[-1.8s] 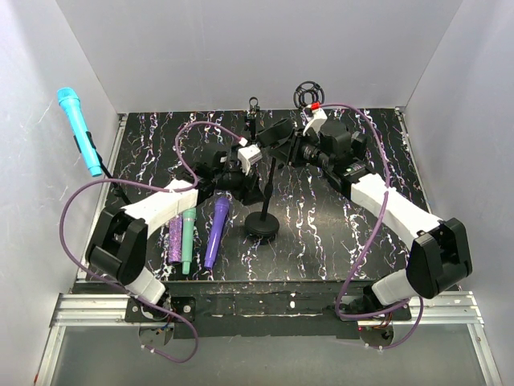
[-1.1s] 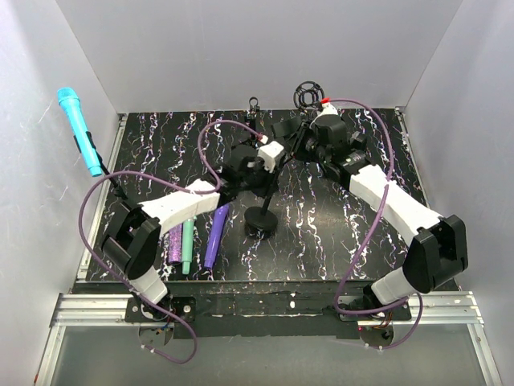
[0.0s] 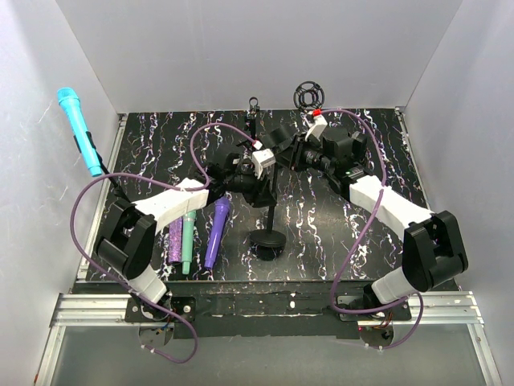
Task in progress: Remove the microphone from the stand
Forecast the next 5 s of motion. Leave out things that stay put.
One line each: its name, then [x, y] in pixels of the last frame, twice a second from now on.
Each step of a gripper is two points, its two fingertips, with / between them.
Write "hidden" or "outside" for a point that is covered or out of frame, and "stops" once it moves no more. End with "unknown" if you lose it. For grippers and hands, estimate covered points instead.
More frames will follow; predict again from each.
black round-base stand with ring holder: [272, 187] [278, 180] [273, 179] [273, 187] [273, 184] [268, 170] [269, 180] [272, 185] [276, 182] [274, 186] [274, 187]
robot's left gripper: [273, 198]/[276, 203] [279, 188]/[282, 191] [264, 183]/[280, 198] [270, 205]/[277, 213] [278, 198]/[281, 200] [262, 174]/[266, 176] [258, 184]/[269, 190] [272, 201]/[273, 202] [278, 187]/[281, 189] [270, 184]/[284, 194] [280, 196]/[287, 202]
robot's right gripper: [275, 157]/[279, 156] [290, 149]/[295, 152] [285, 151]/[290, 152] [271, 159]/[276, 158] [274, 157]/[279, 156] [282, 143]/[288, 146] [282, 152]/[287, 153] [277, 157]/[282, 157] [294, 148]/[299, 151] [296, 158]/[301, 161] [286, 157]/[292, 159]

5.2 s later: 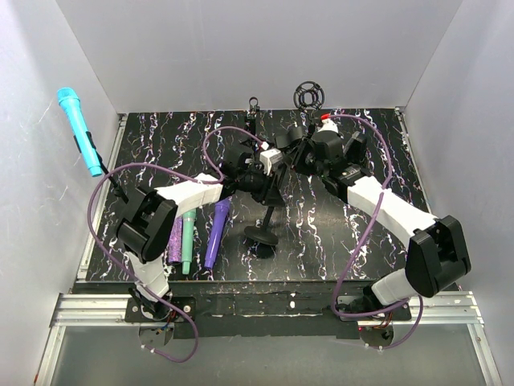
black round-base stand with ring holder: [275, 187] [282, 167] [279, 169] [278, 179] [279, 189] [280, 190] [282, 190] [282, 195] [280, 200] [283, 201] [267, 187]
robot's left gripper: [282, 203]/[284, 205] [282, 170]/[287, 172] [258, 177]/[276, 187] [236, 161]/[253, 178] [250, 153]/[264, 177] [278, 150]/[283, 167] [282, 156]/[283, 164] [281, 167]/[282, 175] [279, 177]/[280, 187] [284, 178]/[284, 190] [276, 175]/[278, 182]
robot's right gripper: [286, 158]/[291, 160] [303, 138]/[308, 142] [293, 144]/[298, 145] [275, 156]/[279, 154] [280, 176]/[284, 172] [280, 177]/[284, 172] [279, 184]/[287, 174] [290, 214]/[304, 194] [294, 195]/[311, 173] [303, 189]/[322, 171] [310, 184]/[330, 168]

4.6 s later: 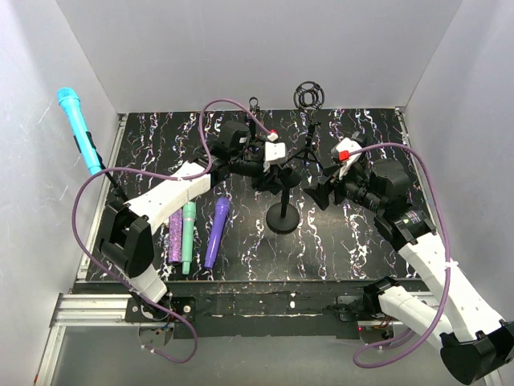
black round-base stand with ring holder: [284, 201] [261, 182] [234, 159] [216, 138] [211, 134] stops
robot's left gripper: [285, 180]/[285, 188] [265, 171]/[270, 179] [217, 144]/[224, 149] [200, 115]/[208, 119] [199, 99]/[222, 109] [92, 68]/[135, 79] [52, 148]/[87, 138] [70, 147]/[88, 140] [67, 137]/[85, 129] [71, 142]/[85, 134] [83, 128]/[94, 123]
robot's right gripper: [305, 188]/[323, 170] [311, 182]/[331, 167] [312, 182]/[332, 167] [313, 181]/[333, 167] [314, 181]/[334, 168] [309, 183]/[328, 170] [301, 174]/[318, 163] [301, 175]/[318, 163] [304, 173]/[322, 161] [305, 178]/[322, 166] [309, 179]/[327, 166]

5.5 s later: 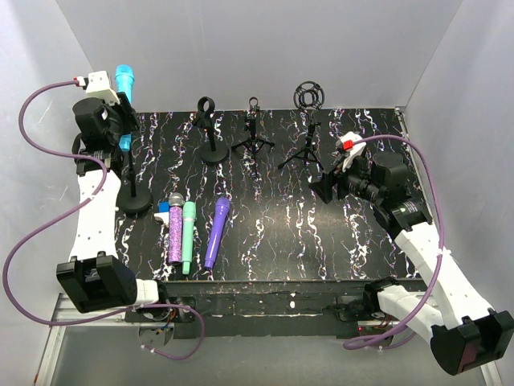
cyan microphone: [124, 107] [146, 104] [182, 106] [226, 111] [261, 122] [271, 124] [274, 123] [277, 122] [274, 118] [283, 65] [216, 99]
black round-base stand with clip: [132, 165] [151, 160] [182, 158] [221, 161] [250, 169] [257, 171] [258, 172] [259, 172] [260, 171] [270, 171] [271, 171]
glittery purple microphone: [175, 228] [175, 228] [178, 228] [185, 228] stops
mint green microphone: [188, 236] [188, 236] [192, 236] [200, 236] stops
robot's left gripper: [121, 113]/[132, 111] [140, 110]/[151, 109] [172, 107]/[180, 109] [221, 115]/[226, 120] [259, 125]/[262, 131] [263, 117]/[270, 133] [291, 119]/[296, 133] [291, 119]/[295, 126] [287, 114]/[292, 119] [290, 63]/[296, 71] [211, 98]/[220, 105]
robot's right gripper: [310, 183]/[327, 170] [310, 186]/[327, 172] [310, 184]/[327, 170] [310, 187]/[328, 172] [307, 195]/[321, 178] [300, 193]/[312, 175] [296, 186]/[307, 169] [273, 178]/[284, 161] [257, 149]/[261, 146] [270, 151]/[276, 147] [272, 155]/[278, 151]

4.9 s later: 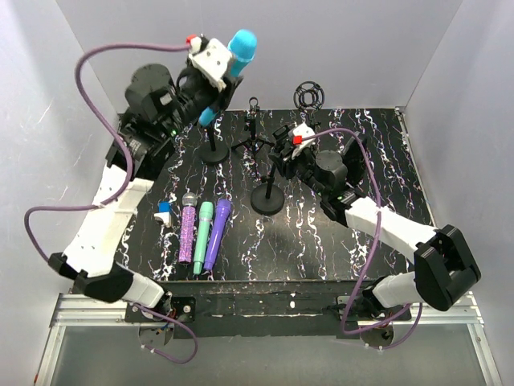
cyan microphone: [227, 76] [170, 187] [172, 208] [175, 222] [173, 228] stops
black round-base stand with clip: [271, 171] [271, 172] [271, 173] [271, 173] [271, 174] [271, 174] [273, 174] [275, 176] [281, 187] [283, 193] [282, 193]
robot's left gripper: [229, 68]/[238, 76] [164, 181]/[173, 183] [170, 208]/[179, 208] [171, 213]/[180, 212] [179, 187]/[196, 187] [253, 182]/[261, 192] [265, 179]/[265, 180] [268, 180]/[270, 183] [275, 195]/[275, 195] [276, 205]/[277, 202] [251, 199]/[254, 208]
robot's right gripper: [272, 154]/[278, 150] [272, 156]/[278, 152] [270, 158]/[276, 154] [270, 159]/[275, 154] [270, 160]/[276, 155] [271, 162]/[277, 157] [275, 160]/[280, 156] [273, 162]/[279, 157] [280, 174]/[286, 169] [282, 185]/[286, 179] [279, 179]/[284, 173]

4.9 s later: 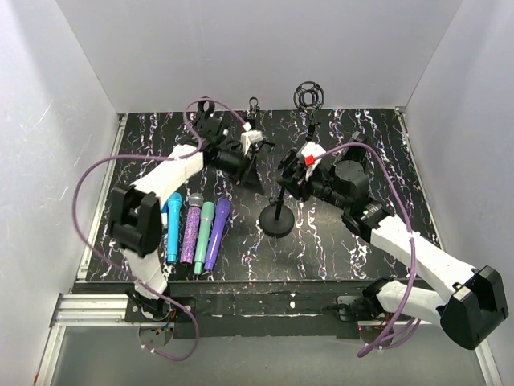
robot's left gripper: [260, 192]/[264, 195] [268, 186]/[268, 197] [272, 199]/[271, 206] [274, 195]/[274, 199] [275, 195]/[275, 197] [274, 192]/[274, 192] [268, 190]/[273, 199] [274, 185]/[277, 192] [279, 194]/[279, 195] [277, 204]/[277, 204] [262, 190]/[268, 200]
robot's right gripper: [279, 180]/[284, 174] [279, 177]/[285, 172] [280, 176]/[285, 171] [284, 172]/[290, 167] [287, 169]/[293, 165] [288, 171]/[294, 166] [288, 172]/[294, 167] [288, 172]/[294, 167] [288, 173]/[294, 168] [286, 178]/[291, 173] [284, 177]/[290, 173]

